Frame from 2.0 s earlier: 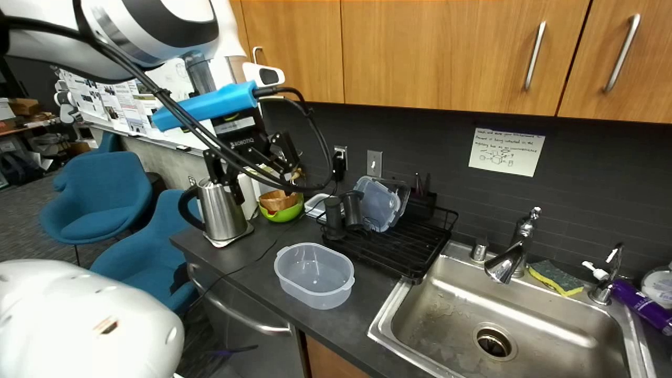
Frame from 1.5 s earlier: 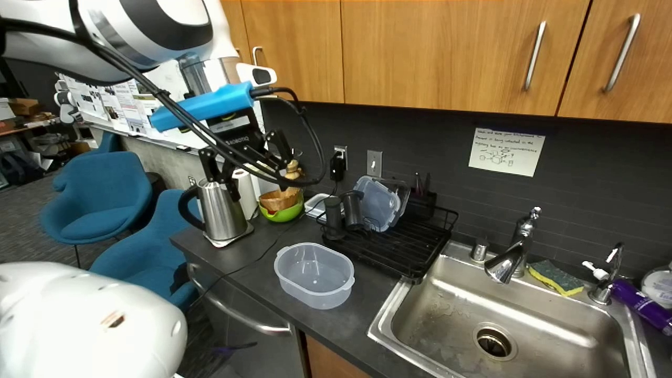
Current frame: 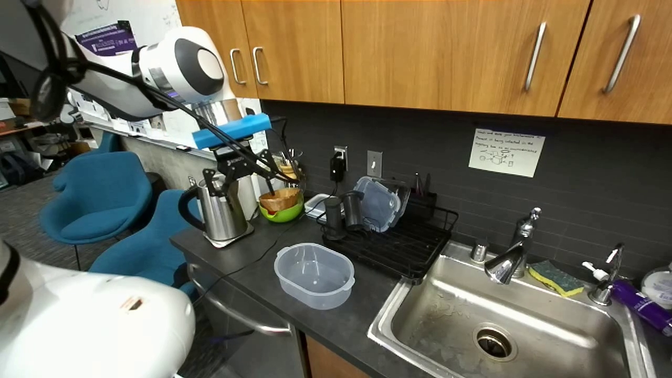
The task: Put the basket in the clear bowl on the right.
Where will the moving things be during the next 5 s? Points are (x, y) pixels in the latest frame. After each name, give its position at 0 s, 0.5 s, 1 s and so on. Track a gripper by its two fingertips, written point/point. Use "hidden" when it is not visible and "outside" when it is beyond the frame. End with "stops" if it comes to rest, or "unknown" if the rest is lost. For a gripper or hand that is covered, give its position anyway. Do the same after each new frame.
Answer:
gripper: (272, 196)/(235, 210) (272, 198)/(240, 211) (262, 192)/(234, 206) (255, 186)/(230, 199) (258, 181)/(233, 193) (259, 179)/(234, 191) (252, 175)/(230, 188) (241, 163)/(227, 178) (255, 173)/(240, 187) (261, 181)/(244, 194) (265, 185)/(249, 198)

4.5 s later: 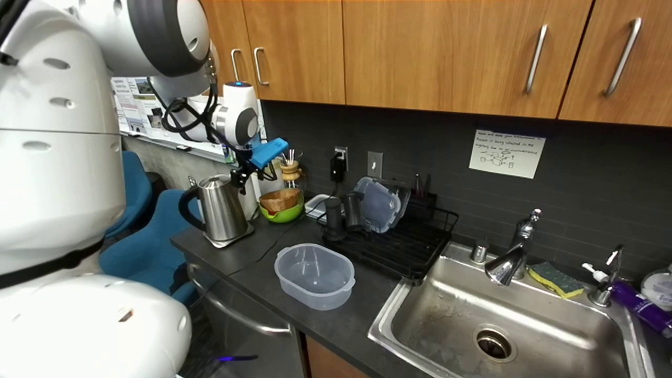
gripper: (260, 180)/(244, 193) (265, 185)/(249, 197) (269, 190)/(253, 201) (265, 191)/(250, 200) (264, 189)/(251, 198) (272, 198)/(258, 206) (274, 200)/(261, 208) (275, 200)/(264, 209) (280, 202)/(270, 212) (284, 208)/(276, 216) (283, 211)/(280, 214)

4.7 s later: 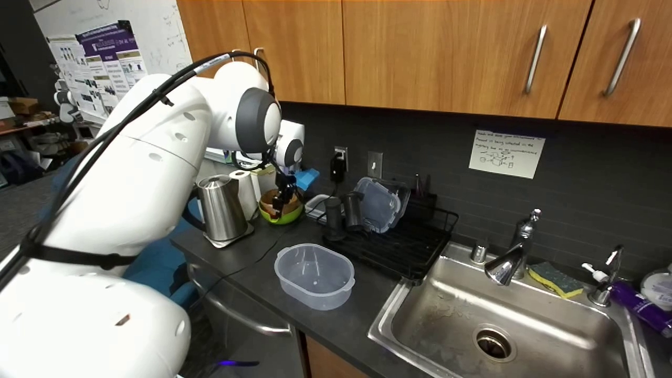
brown wooden basket: (279, 202) (281, 198) (279, 194) (273, 189) (269, 183) (264, 183) (259, 184) (255, 183) (252, 181) (248, 180) (245, 176)
gripper: (284, 211)/(278, 216) (282, 207)/(280, 209) (264, 194)/(263, 195) (258, 188)/(257, 189) (254, 182)/(253, 183) (250, 181)/(249, 182) (241, 185)/(240, 187) (226, 184)/(224, 185) (211, 178)/(209, 179) (217, 179)/(215, 180) (221, 174)/(218, 175)

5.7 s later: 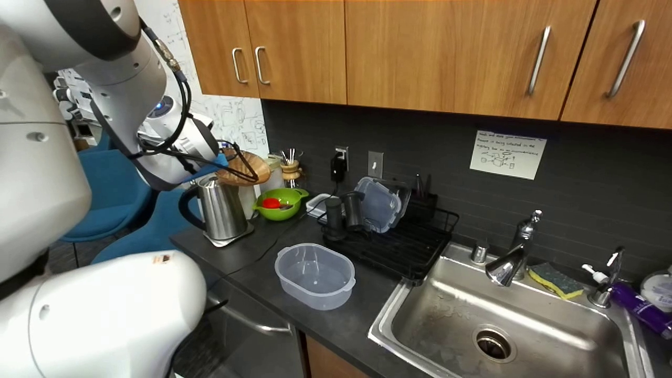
brown wooden basket: (242, 169) (244, 172) (260, 184) (261, 194) (249, 199) (249, 205) (252, 216) (256, 227) (260, 232) (272, 238) (279, 244)
gripper: (215, 170)/(212, 170) (215, 170)/(213, 171) (235, 186)/(233, 187) (233, 196)/(231, 197) (220, 199)/(218, 200) (223, 202)/(221, 203) (227, 211)/(225, 211) (231, 220)/(229, 220) (237, 224)/(235, 224) (248, 230)/(246, 230) (262, 228)/(260, 228)

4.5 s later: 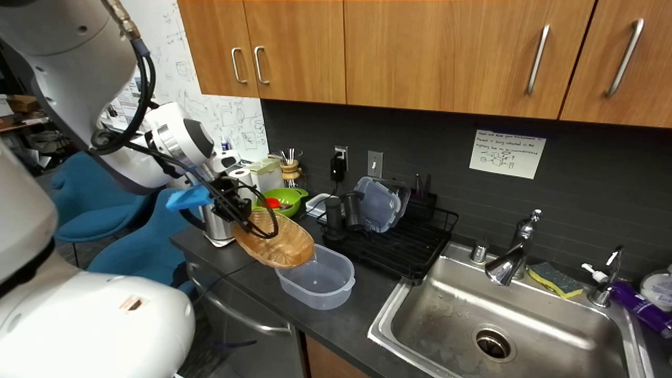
brown wooden basket: (273, 238) (279, 244) (285, 251) (290, 254) (295, 255) (302, 258) (304, 259) (307, 260) (307, 261) stops
gripper: (249, 230)/(247, 230) (263, 228)/(260, 228) (264, 236)/(261, 236) (265, 244)/(263, 244) (270, 242)/(268, 242) (278, 245)/(276, 245) stops

